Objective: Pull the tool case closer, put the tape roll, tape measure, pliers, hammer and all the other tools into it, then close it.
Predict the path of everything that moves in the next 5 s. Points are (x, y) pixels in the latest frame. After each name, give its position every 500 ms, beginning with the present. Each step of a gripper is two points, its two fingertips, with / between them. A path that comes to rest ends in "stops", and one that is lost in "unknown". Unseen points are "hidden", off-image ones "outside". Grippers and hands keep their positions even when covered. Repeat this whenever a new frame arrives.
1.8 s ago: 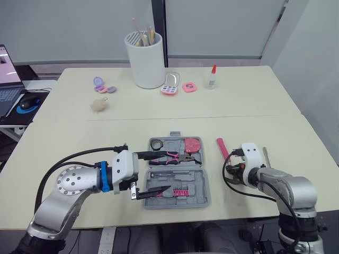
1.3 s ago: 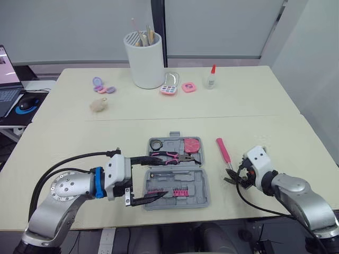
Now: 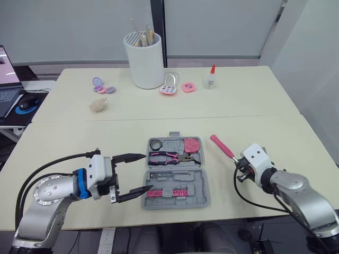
pink-handled hammer: (234, 157) (212, 167) (190, 176) (177, 182) stops
left gripper: (147, 156)/(154, 185) (141, 161)/(147, 191) (135, 167)/(140, 197) (133, 169)/(137, 199) (135, 167)/(138, 197) (135, 172)/(138, 202) (135, 172)/(138, 202) (124, 162)/(134, 188) (75, 174)/(97, 186) (69, 181)/(91, 189) (82, 164)/(101, 178)
right gripper: (239, 161)/(236, 165) (219, 168)/(217, 172) (199, 175)/(198, 179) (186, 180)/(186, 184) (183, 180)/(184, 184) (175, 177)/(177, 182) (179, 182)/(179, 185) (174, 158)/(175, 161) (274, 157)/(276, 159) (309, 167)/(293, 175) (318, 159)/(296, 170)

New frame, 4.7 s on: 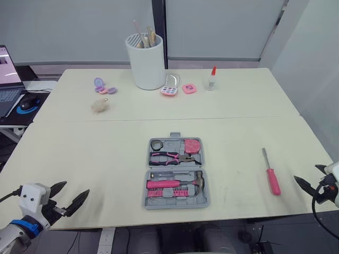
pink-handled screwdriver: (272, 175) (272, 175) (272, 175) (273, 176) (274, 177) (257, 177) (236, 176) (227, 176) stops
left gripper: (67, 182)/(90, 189) (92, 152)/(109, 171) (117, 152)/(129, 176) (143, 152)/(149, 182) (149, 152)/(154, 183) (147, 151)/(152, 181) (146, 153)/(151, 183) (146, 155)/(151, 186) (147, 157)/(152, 187) (149, 159)/(154, 190) (151, 161)/(156, 192)
right gripper: (315, 165)/(293, 176) (320, 156)/(298, 166) (299, 162)/(282, 169) (278, 169)/(265, 172) (272, 172)/(267, 174) (255, 173)/(250, 174) (235, 174)/(230, 175) (227, 172)/(220, 172) (225, 171)/(222, 169) (221, 172)/(228, 169) (218, 173)/(233, 169)

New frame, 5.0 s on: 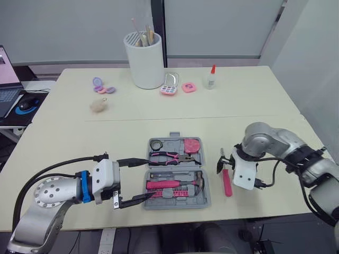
pink-handled screwdriver: (226, 176) (226, 176) (237, 178) (239, 177) (232, 173) (235, 174) (235, 174) (235, 174) (235, 174) (220, 181) (199, 190)
left gripper: (151, 161)/(156, 192) (154, 164)/(159, 194) (153, 162)/(159, 192) (153, 159)/(159, 190) (156, 157)/(161, 189) (155, 158)/(161, 190) (150, 161)/(157, 192) (151, 159)/(157, 190) (152, 159)/(158, 189) (140, 173)/(142, 205) (128, 188)/(128, 221)
right gripper: (218, 173)/(233, 169) (221, 173)/(228, 172) (235, 176)/(239, 178) (238, 175)/(238, 178) (232, 170)/(228, 173) (233, 167)/(230, 170) (233, 167)/(230, 169) (236, 174)/(229, 173) (236, 173)/(230, 173) (223, 181)/(218, 183) (204, 191)/(201, 195)

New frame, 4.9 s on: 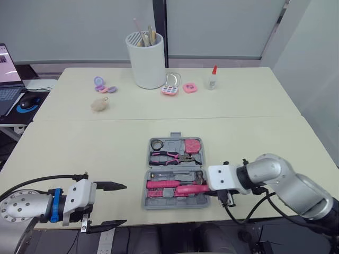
grey tool case: (176, 173) (176, 173) (175, 173) (175, 173) (175, 174) (175, 174) (175, 174) (175, 174) (176, 175) (177, 179) (177, 183)
pink-handled hammer: (177, 184) (177, 184) (177, 184) (176, 184) (176, 184) (176, 184) (176, 184) (176, 184) (177, 186) (178, 190) (178, 195)
pink-handled screwdriver: (204, 188) (181, 198) (177, 200) (172, 201) (171, 202) (171, 202) (171, 202) (171, 202) (172, 204) (173, 209) (173, 214)
black tape roll: (157, 144) (157, 144) (157, 144) (157, 144) (157, 144) (157, 144) (157, 144) (157, 144) (156, 147) (156, 150) (156, 153)
pink tape measure: (192, 146) (192, 146) (192, 146) (192, 146) (192, 146) (192, 146) (192, 146) (192, 146) (192, 147) (193, 151) (194, 154)
pink and black pliers: (173, 158) (173, 158) (173, 158) (173, 158) (173, 158) (173, 158) (173, 158) (173, 158) (172, 160) (172, 164) (173, 168)
left gripper: (127, 187)/(127, 221) (130, 188)/(130, 222) (128, 190)/(127, 224) (126, 192)/(124, 227) (126, 190)/(127, 224) (120, 179)/(126, 207) (124, 171)/(128, 183) (139, 169)/(139, 171) (147, 171)/(147, 172) (151, 173)/(151, 175) (152, 177)/(152, 178)
right gripper: (209, 189)/(206, 193) (184, 197)/(183, 202) (180, 197)/(177, 205) (176, 197)/(172, 207) (170, 196)/(170, 201) (170, 186)/(170, 188) (203, 171)/(203, 173) (210, 167)/(210, 169) (205, 169)/(205, 171) (203, 172)/(203, 174) (202, 175)/(202, 177)

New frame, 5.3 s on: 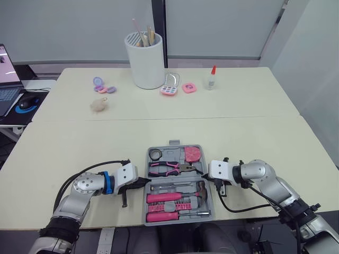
grey tool case: (177, 184) (177, 184) (176, 183) (176, 183) (176, 183) (176, 183) (176, 183) (176, 183) (175, 184) (171, 185) (168, 185)
black tape roll: (155, 155) (156, 153) (156, 152) (156, 152) (156, 152) (156, 152) (156, 152) (156, 152) (154, 153) (147, 155) (140, 158)
pink tape measure: (192, 154) (193, 154) (193, 153) (193, 153) (193, 153) (193, 153) (193, 153) (193, 153) (191, 153) (185, 152) (182, 152)
pink and black pliers: (172, 169) (172, 168) (173, 167) (173, 167) (173, 167) (173, 167) (173, 167) (173, 167) (171, 168) (165, 169) (161, 171)
left gripper: (151, 180)/(151, 181) (151, 178)/(151, 179) (151, 177)/(151, 178) (126, 195)/(126, 196) (165, 196)/(165, 198) (171, 203)/(171, 205) (173, 203)/(173, 205) (173, 203)/(173, 205) (172, 204)/(172, 206) (170, 208)/(170, 210) (168, 211)/(168, 213)
right gripper: (201, 176)/(201, 177) (201, 175)/(201, 177) (202, 175)/(202, 176) (227, 173)/(227, 175) (226, 176)/(226, 177) (227, 175)/(227, 176) (227, 157)/(224, 162) (210, 153)/(202, 158) (193, 152)/(187, 153) (188, 152)/(179, 155) (183, 151)/(175, 161)

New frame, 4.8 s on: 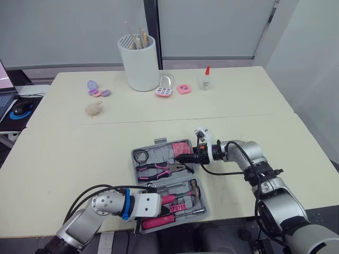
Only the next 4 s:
grey tool case: (168, 185) (168, 186) (168, 188) (175, 200) (176, 203) (177, 202) (180, 201) stops
black tape roll: (141, 156) (139, 161) (139, 166) hidden hidden hidden hidden hidden hidden
pink tape measure: (182, 150) (184, 154) (186, 159) hidden hidden hidden hidden hidden hidden
left gripper: (170, 210)/(170, 212) (165, 212)/(165, 214) (157, 214)/(157, 216) (124, 217)/(124, 219) (130, 214)/(130, 215) (139, 206)/(138, 208) (145, 198)/(145, 200) (149, 193)/(148, 196) (148, 194)/(147, 197)
right gripper: (184, 152)/(174, 159) (182, 149)/(177, 164) (182, 148)/(181, 170) (215, 170)/(225, 198) (220, 184)/(227, 202) (218, 191)/(222, 202) (216, 196)/(218, 203) (214, 198)/(216, 203) (214, 197)/(216, 201)

